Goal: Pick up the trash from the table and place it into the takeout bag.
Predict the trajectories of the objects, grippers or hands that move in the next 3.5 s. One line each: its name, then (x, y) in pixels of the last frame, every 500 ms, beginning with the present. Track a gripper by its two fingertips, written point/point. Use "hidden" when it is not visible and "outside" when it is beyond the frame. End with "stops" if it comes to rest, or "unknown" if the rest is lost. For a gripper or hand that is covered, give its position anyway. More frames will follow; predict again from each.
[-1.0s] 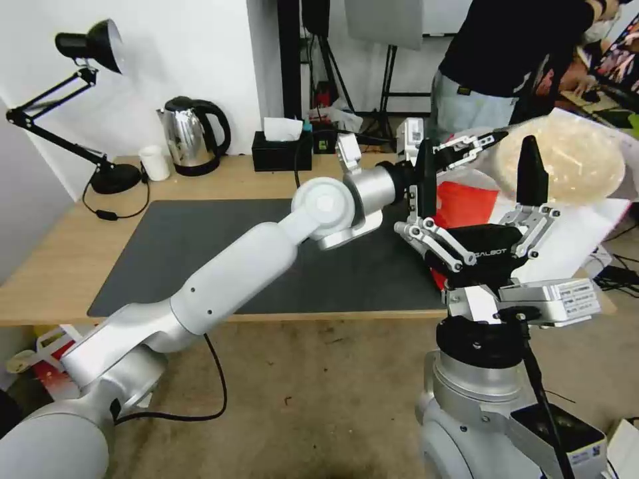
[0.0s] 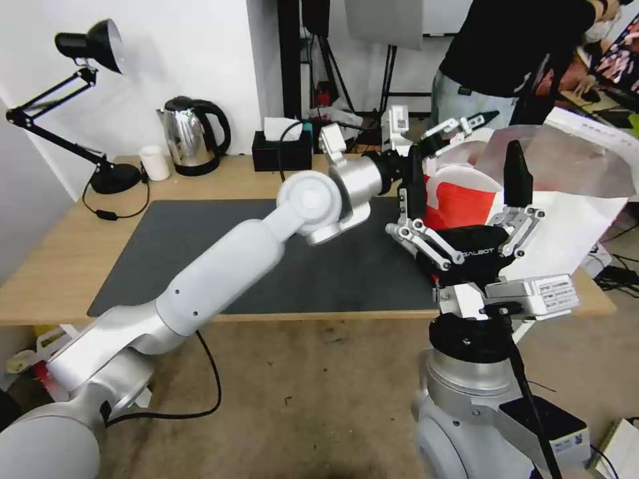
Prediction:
robot's left gripper: (456, 142)/(498, 115) (383, 70)/(417, 33) (226, 66)/(242, 40) (128, 106)/(164, 110) (34, 127)/(121, 134) (105, 181)/(184, 179) (148, 200)/(215, 192) (149, 196)/(214, 187)
robot's right gripper: (513, 143)/(417, 148) (496, 149)/(403, 155) (481, 154)/(391, 162) (480, 151)/(390, 159) (463, 155)/(378, 164) (466, 151)/(381, 159) (462, 155)/(379, 163) (450, 156)/(369, 165)

